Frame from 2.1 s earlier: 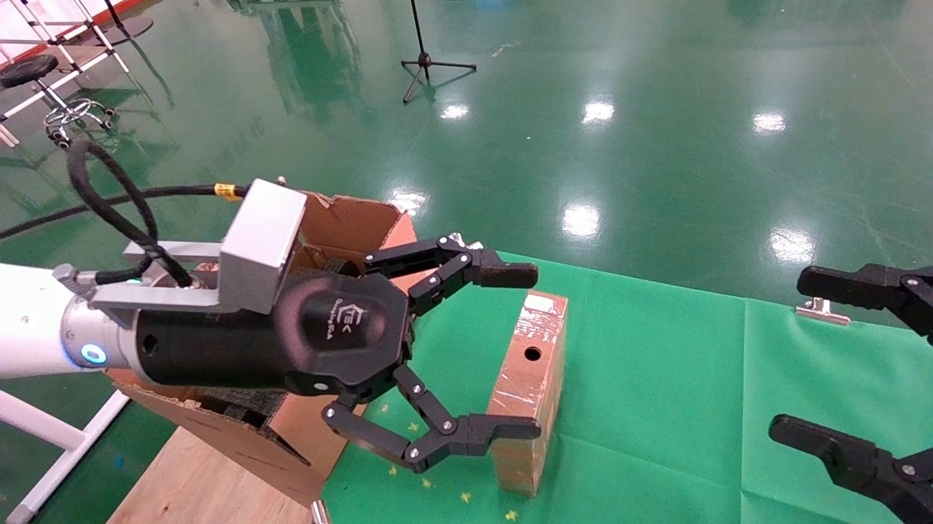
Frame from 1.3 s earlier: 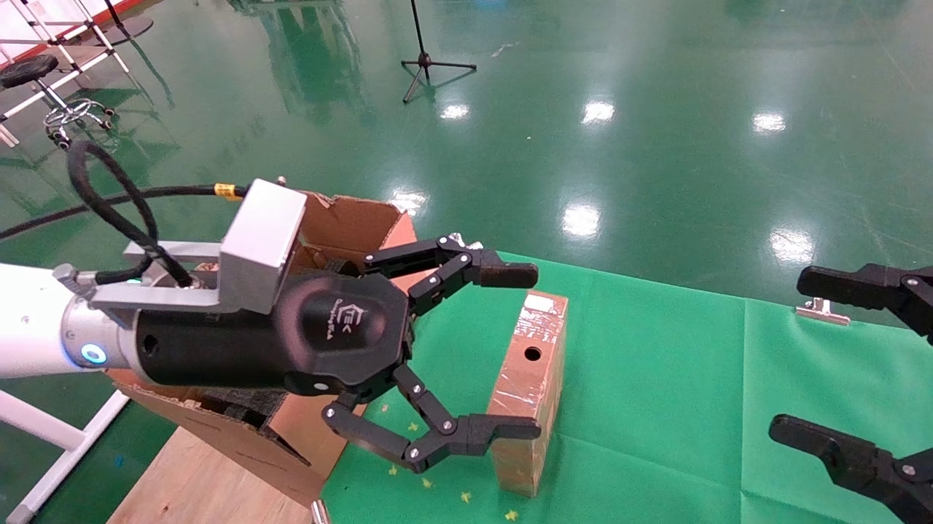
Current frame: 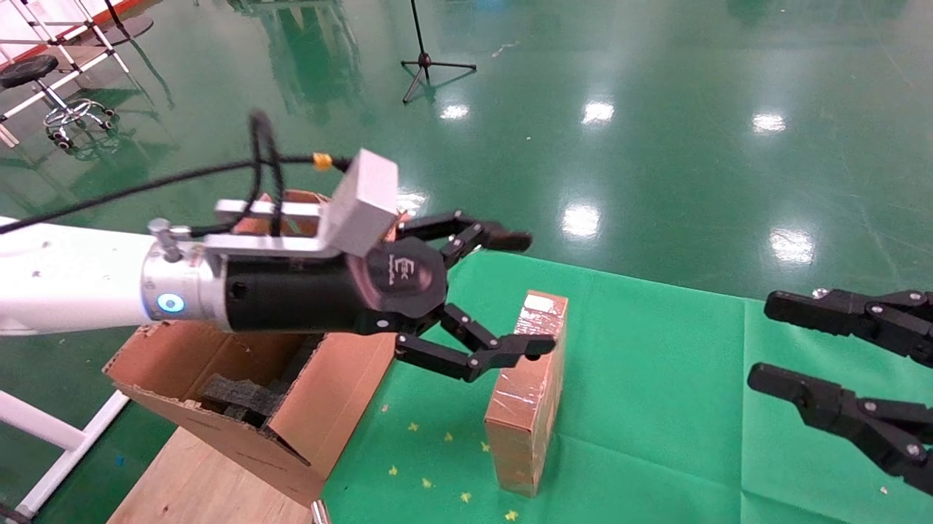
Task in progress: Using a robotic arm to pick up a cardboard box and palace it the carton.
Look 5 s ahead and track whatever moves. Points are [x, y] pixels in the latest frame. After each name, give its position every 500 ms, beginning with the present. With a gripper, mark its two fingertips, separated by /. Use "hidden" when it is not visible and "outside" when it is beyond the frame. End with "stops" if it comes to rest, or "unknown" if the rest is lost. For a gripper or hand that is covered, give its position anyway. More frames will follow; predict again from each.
small taped cardboard box: [528, 393] [528, 393] [528, 393] [528, 393] [528, 393] [528, 393] [528, 392] [525, 376] [419, 178] [249, 169] [223, 266]
robot's left gripper: [532, 331]/[516, 254] [571, 308]/[543, 246] [570, 320]/[518, 279] [589, 365]/[526, 330] [585, 376]/[522, 345] [585, 375]/[523, 345] [578, 373]/[530, 350] [552, 290]/[534, 281] [371, 93]/[363, 86] [244, 179]/[237, 172] [221, 237]/[215, 232]
robot's right gripper: [912, 422]/[926, 345] [905, 390]/[909, 367] [905, 382]/[907, 375] [905, 382]/[906, 375] [905, 382]/[907, 375] [905, 386]/[908, 371] [908, 410]/[919, 352] [930, 452]/outside outside stops

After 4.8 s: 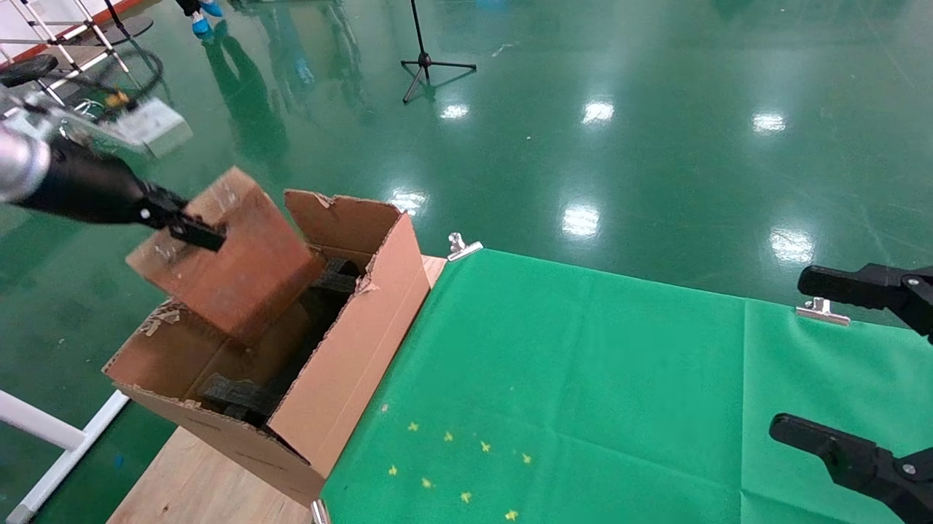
small taped cardboard box: [227, 258] [216, 279] [221, 305] [233, 325] [246, 342] [254, 350] [266, 357] [290, 370] stops
robot's left gripper: [230, 226]/[223, 220] [210, 246]/[203, 241] [215, 273]/[208, 269] [229, 304]/[223, 300] [241, 311]/[235, 308] [255, 325]/[249, 322] [257, 326]/[247, 321] [273, 275]/[249, 261] [292, 198]/[255, 174] [327, 212]/[291, 184] [406, 241]/[377, 206]

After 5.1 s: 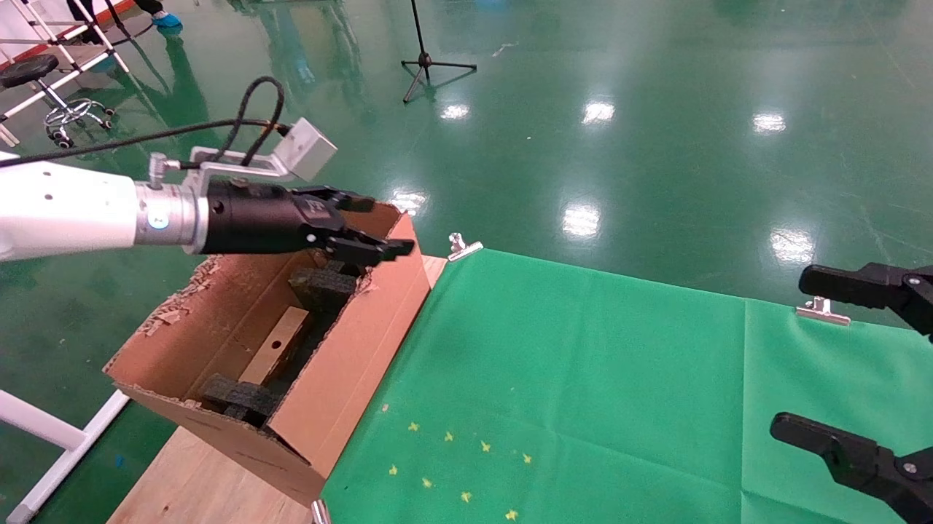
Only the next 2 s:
robot's left gripper: [420, 248]/[392, 210] [478, 283]/[457, 229] [522, 345]/[510, 257] [531, 430]/[534, 295] [531, 423]/[533, 291]

